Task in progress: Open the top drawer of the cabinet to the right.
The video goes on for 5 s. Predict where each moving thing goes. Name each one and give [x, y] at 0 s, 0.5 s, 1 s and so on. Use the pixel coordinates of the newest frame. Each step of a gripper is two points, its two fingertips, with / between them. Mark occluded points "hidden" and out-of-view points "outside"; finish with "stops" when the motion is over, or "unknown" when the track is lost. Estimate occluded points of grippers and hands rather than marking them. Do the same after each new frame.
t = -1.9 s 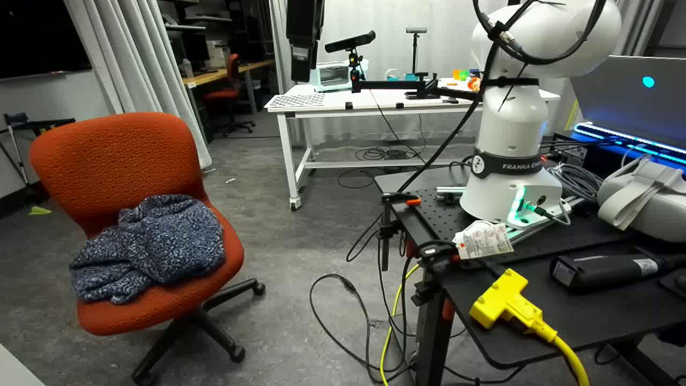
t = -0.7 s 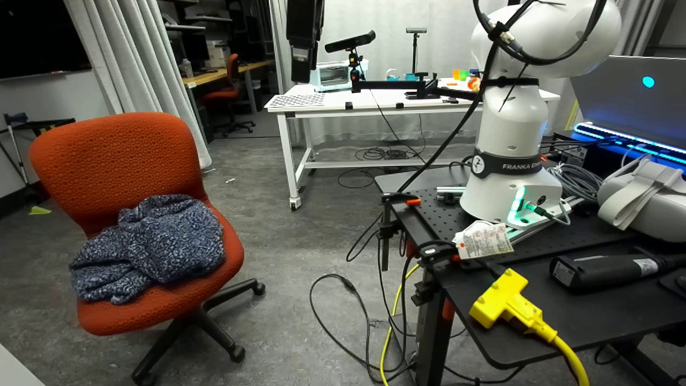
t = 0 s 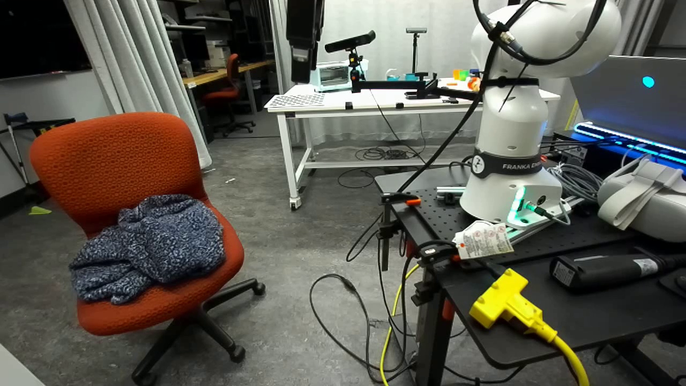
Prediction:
gripper: [307, 67]/[299, 80] [308, 70]/[301, 82] [308, 72]/[301, 83] [313, 74]/[308, 87] [327, 78]/[325, 91] [327, 79]/[326, 92] [322, 78]/[320, 92] [239, 113]/[219, 130] [189, 165]/[155, 188] [176, 178]/[138, 201] [194, 205]/[165, 234]

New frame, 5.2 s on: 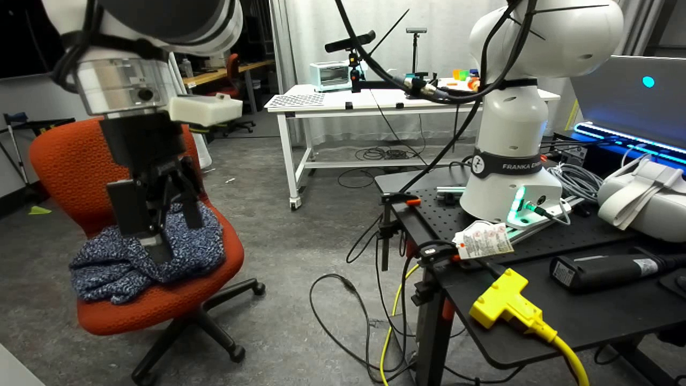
gripper: [195, 227]/[167, 258] [198, 286]/[170, 318] [190, 326]/[164, 361] [193, 331]/[168, 367] [188, 366]/outside outside outside outside outside [178, 372]/outside [185, 346]/outside

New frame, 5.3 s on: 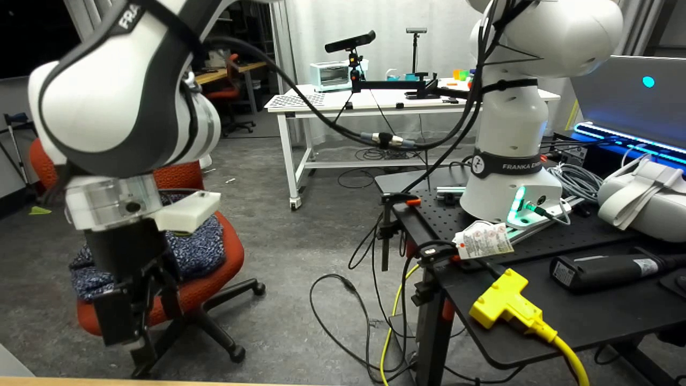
white drawer with wooden front: [139, 383] [139, 383] [139, 383] [139, 383] [139, 383] [139, 383] [166, 375] [189, 358] [200, 342] [208, 328] [209, 325]
gripper: [175, 317]/[150, 358] [168, 282]/[142, 324] [195, 304]/[180, 351] [174, 319]/[158, 369] [155, 332]/outside [158, 356]/outside [169, 339]/outside [195, 296]/[185, 343] [247, 252]/[246, 290] [287, 217]/[289, 253] [299, 199]/[304, 233]

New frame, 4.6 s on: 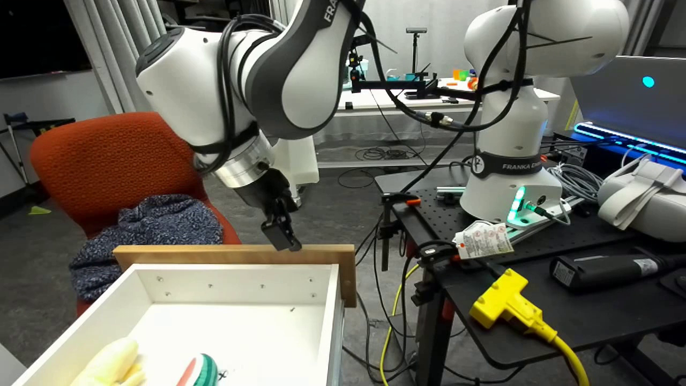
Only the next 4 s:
gripper: [292, 212]/[295, 247] [296, 199]/[302, 234] [274, 213]/[278, 248] [257, 221]/[261, 255] [241, 219]/[246, 251] stops

